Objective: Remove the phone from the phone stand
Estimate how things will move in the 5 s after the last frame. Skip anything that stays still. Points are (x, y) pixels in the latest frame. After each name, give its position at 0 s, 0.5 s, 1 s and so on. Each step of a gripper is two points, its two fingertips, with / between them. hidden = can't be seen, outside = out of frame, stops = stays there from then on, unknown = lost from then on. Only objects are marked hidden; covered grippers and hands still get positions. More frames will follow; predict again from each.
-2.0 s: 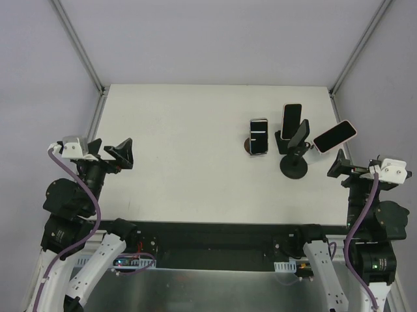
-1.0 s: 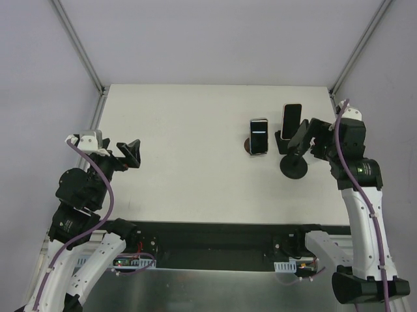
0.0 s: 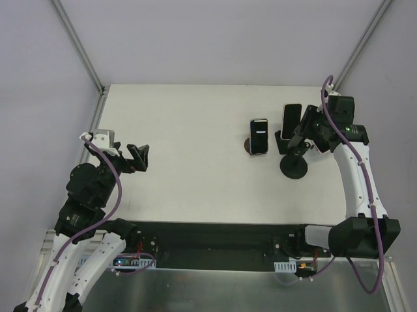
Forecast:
black phone: (299, 134) (295, 148) (262, 164) (222, 156) (207, 148) (211, 141) stops
black clamp stand with round base: (295, 159) (291, 171) (263, 180) (228, 167) (218, 158) (220, 159) (220, 159) (220, 159) (220, 159) (219, 161) (218, 163)
robot's left gripper: (121, 141)/(148, 144) (128, 141)/(154, 146) (139, 143)/(164, 149) (146, 149)/(169, 158) (162, 154)/(181, 160) (176, 156)/(195, 161) (191, 145)/(212, 151) (202, 127)/(227, 131) (204, 128)/(222, 132) (211, 131)/(214, 131) (214, 133)/(216, 134)
robot's right gripper: (296, 131)/(305, 133) (301, 144)/(303, 145) (266, 157)/(268, 156) (217, 152)/(219, 150) (207, 140)/(210, 139) (200, 130)/(219, 127) (231, 123)/(257, 120) (273, 143)/(297, 145) (270, 150)/(292, 151) (263, 151)/(285, 151) (240, 160)/(257, 152)

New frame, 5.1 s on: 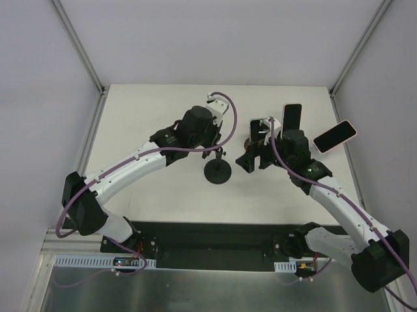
black phone: (210, 141) (212, 143) (212, 144) (211, 144) (211, 144) (212, 146) (212, 146) (212, 146) (208, 148) (202, 155) (187, 155)
black clamp stand with round base: (218, 164) (219, 167) (218, 170) (217, 170) (217, 170) (218, 171) (218, 171) (219, 171) (219, 176) (220, 179) (220, 179)
robot's left gripper: (215, 134)/(217, 135) (216, 138)/(218, 140) (216, 141)/(218, 142) (210, 140)/(220, 147) (211, 141)/(218, 146) (213, 141)/(216, 143) (215, 140)/(216, 141) (214, 136)/(216, 137) (209, 138)/(211, 139) (202, 144)/(204, 145) (188, 146)/(190, 147)
robot's right gripper: (236, 160)/(252, 151) (213, 165)/(225, 152) (209, 160)/(217, 153) (208, 160)/(215, 152) (209, 161)/(215, 153) (209, 161)/(215, 153) (209, 161)/(215, 154) (210, 160)/(217, 153) (208, 163)/(214, 156) (209, 169)/(214, 162) (211, 170)/(216, 162)

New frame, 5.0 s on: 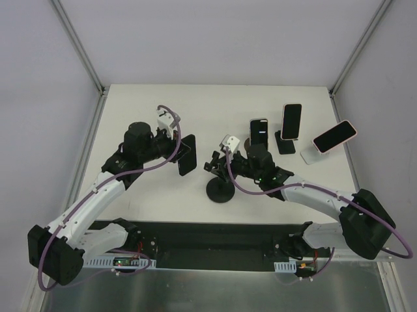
black phone: (187, 155) (164, 163) (158, 173) (158, 175) (158, 174) (170, 164) (179, 162) (183, 164) (196, 150) (214, 147) (212, 145)
black clamp stand with round base: (220, 179) (210, 156) (216, 120) (221, 107) stops
robot's left gripper: (188, 146)/(190, 147) (161, 153)/(163, 153) (154, 164)/(156, 164) (155, 165)/(157, 165) (156, 164)/(158, 164) (165, 154)/(167, 153) (174, 155)/(176, 153) (172, 157)/(178, 151) (161, 152)/(174, 141) (192, 148)/(200, 144) (202, 147)/(208, 145)
robot's right gripper: (211, 170)/(216, 162) (204, 148)/(210, 141) (211, 103)/(218, 99) (218, 93)/(229, 89) (220, 97)/(240, 89) (195, 157)/(213, 138) (179, 189)/(191, 165) (186, 167)/(187, 166) (202, 159)/(204, 158) (213, 156)/(214, 156) (211, 152)/(211, 152)

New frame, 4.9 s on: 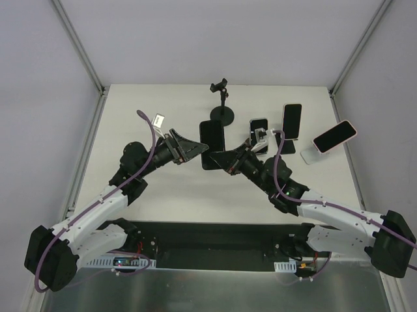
black phone: (212, 145) (210, 142) (208, 141) (186, 131) (153, 122) (134, 136) (132, 141) (130, 144) stops
robot's left gripper: (201, 147)/(207, 145) (205, 140)/(207, 140) (204, 139)/(204, 139) (179, 125)/(180, 124) (147, 116)/(147, 116) (130, 136)/(131, 135) (127, 138)/(128, 137) (122, 143)/(127, 140) (116, 142)/(129, 134) (132, 129)/(153, 124) (155, 161)/(177, 163)
robot's right gripper: (210, 153)/(211, 153) (208, 151)/(208, 151) (210, 149)/(215, 152) (240, 160)/(254, 160) (263, 171)/(284, 169) (263, 173)/(285, 169) (262, 174)/(284, 169) (261, 175)/(283, 170) (259, 176)/(281, 170) (262, 169)/(286, 165) (256, 147)/(280, 144)

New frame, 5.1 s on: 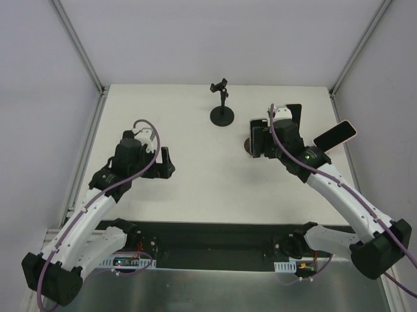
silver-edged phone: (259, 136) (259, 136) (259, 136) (259, 136) (257, 137) (252, 138) (252, 138) (253, 132) (244, 134) (232, 150) (236, 155)
robot's left gripper: (153, 165)/(175, 167) (151, 166)/(172, 169) (149, 164)/(171, 168) (149, 165)/(171, 168) (151, 165)/(172, 169) (151, 165)/(173, 169) (152, 166)/(173, 170) (156, 166)/(177, 170) (170, 152)/(189, 157) (201, 152)/(222, 165) (228, 161)/(242, 179)
robot's right gripper: (255, 146)/(279, 144) (252, 136)/(273, 134) (259, 128)/(275, 125) (256, 127)/(269, 123) (252, 132)/(262, 129) (256, 135)/(257, 135) (258, 137)/(258, 137) (259, 127)/(260, 127) (246, 136)/(247, 136) (238, 151)/(238, 151) (242, 158)/(242, 158)

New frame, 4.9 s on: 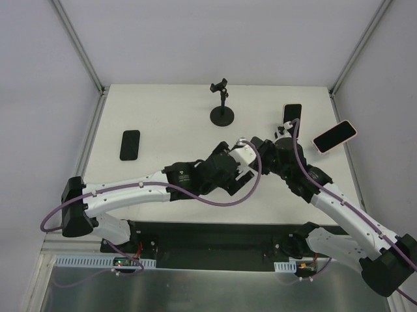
silver-edged phone: (236, 155) (235, 155) (235, 158) (233, 164) (193, 147) (162, 140) (161, 139) stops
robot's left gripper: (225, 159)/(240, 177) (228, 162)/(238, 177) (229, 166)/(231, 168) (226, 168)/(227, 169) (179, 153)/(180, 154) (148, 150)/(149, 150) (149, 147)/(150, 148) (147, 149)/(150, 151) (147, 148)/(148, 148) (146, 149)/(147, 149) (144, 151)/(145, 152)
robot's right gripper: (241, 158)/(241, 159) (242, 158)/(243, 158) (242, 157)/(243, 157) (238, 147)/(250, 160) (263, 145)/(280, 155) (275, 151)/(296, 159) (278, 151)/(300, 158) stops

